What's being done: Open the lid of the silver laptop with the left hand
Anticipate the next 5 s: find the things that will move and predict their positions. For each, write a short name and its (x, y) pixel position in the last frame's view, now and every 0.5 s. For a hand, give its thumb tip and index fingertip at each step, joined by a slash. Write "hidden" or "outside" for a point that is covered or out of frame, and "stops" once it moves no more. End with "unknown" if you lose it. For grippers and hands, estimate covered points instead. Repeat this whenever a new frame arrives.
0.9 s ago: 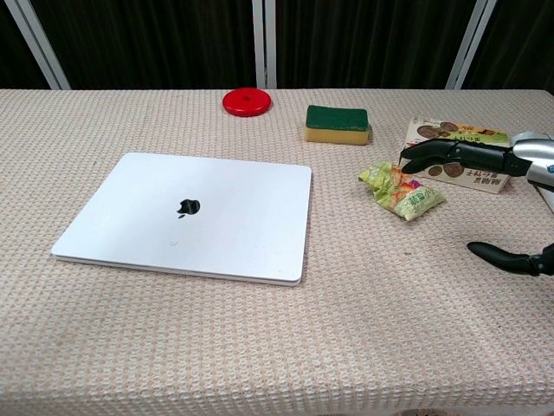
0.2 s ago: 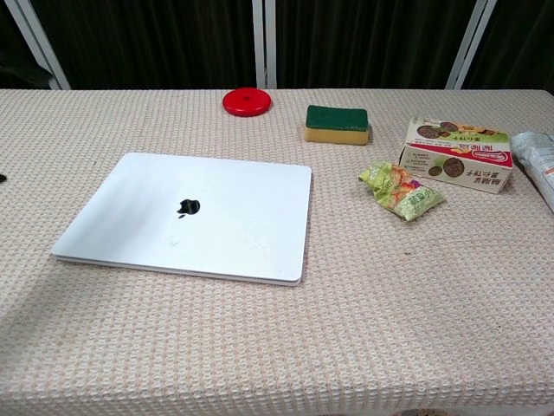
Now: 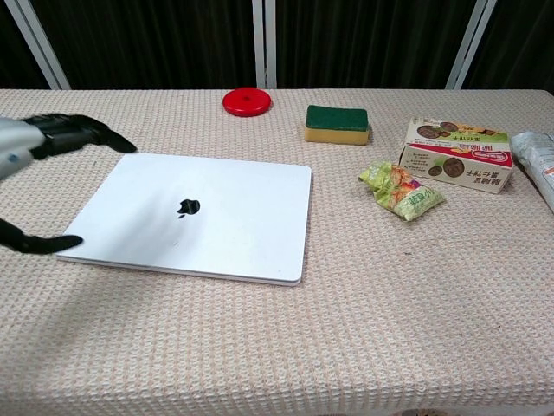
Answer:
silver laptop: (192, 217) (192, 217) (192, 217) (194, 213) (198, 202) (202, 189) (201, 180) (201, 174) (201, 173) (202, 178) (203, 173)
left robot hand: (83, 240)/(137, 150) (163, 275)/(217, 201) (171, 273)/(221, 205) (175, 268)/(221, 199) (183, 246)/(218, 182) (189, 206)/(215, 140) (190, 181)/(212, 112) (191, 168)/(212, 98) (192, 166)/(212, 97) (192, 157)/(212, 86) (190, 125)/(211, 54)
right robot hand: outside outside outside outside outside (552, 173)/(530, 102) (477, 224)/(421, 163) (414, 239)/(349, 186) (368, 236)/(308, 186) (335, 250)/(279, 206) (319, 255)/(267, 213)

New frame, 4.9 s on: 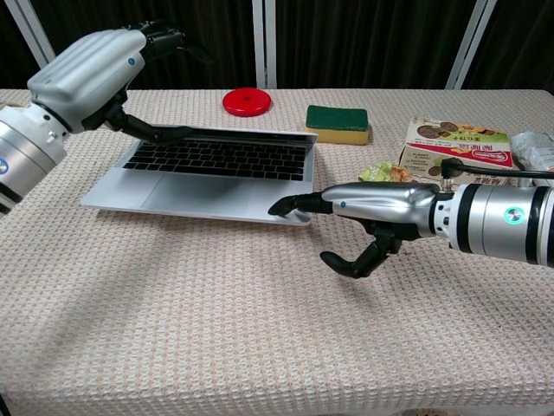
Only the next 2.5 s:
silver laptop: (203, 177) (205, 160) (207, 143) (209, 129) (212, 118) (213, 112)
left robot hand: (193, 131)/(213, 62) (179, 101)/(204, 26) (175, 68)/(203, 0) (198, 30)/(220, 0) (202, 7)/(228, 0) outside
right robot hand: (320, 255)/(268, 212) (312, 257)/(262, 216) (305, 258)/(257, 219) (302, 256)/(255, 218) (300, 252)/(254, 215) (302, 249)/(257, 211)

